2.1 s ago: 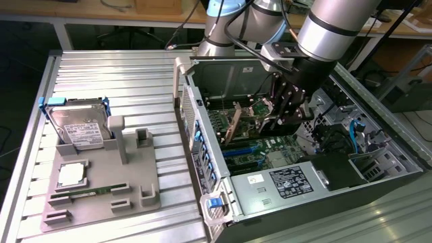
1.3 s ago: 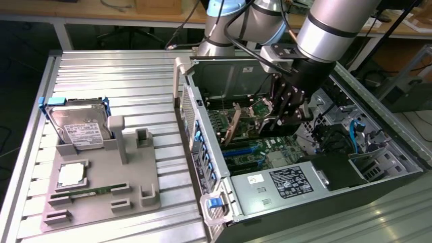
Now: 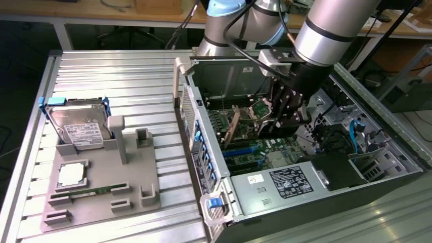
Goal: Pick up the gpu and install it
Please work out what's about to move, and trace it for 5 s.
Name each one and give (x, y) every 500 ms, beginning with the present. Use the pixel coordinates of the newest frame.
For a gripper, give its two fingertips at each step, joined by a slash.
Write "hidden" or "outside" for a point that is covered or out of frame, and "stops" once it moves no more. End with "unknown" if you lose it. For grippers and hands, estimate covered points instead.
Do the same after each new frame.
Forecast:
graphics card with metal bracket: (262, 129) (261, 128) (261, 128) (261, 128) (261, 128) (261, 128) (261, 128) (258, 130) (253, 133) (248, 135) (244, 138)
gripper: (271, 123)/(274, 129) (270, 124)/(273, 130) (270, 122)/(272, 128) (269, 122)/(272, 128) (269, 122)/(272, 128) (269, 122)/(272, 128) (270, 122)/(273, 128) (267, 125)/(270, 131) (260, 128)/(263, 134) (255, 131)/(257, 137) (252, 133)/(254, 139)

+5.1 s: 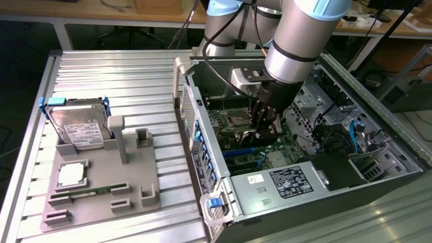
gripper: (252, 133)/(254, 139) (251, 134)/(254, 140) (250, 136)/(252, 142) (248, 138)/(250, 144) (246, 139)/(248, 145) (245, 140)/(247, 145) (244, 140)/(246, 146) stops

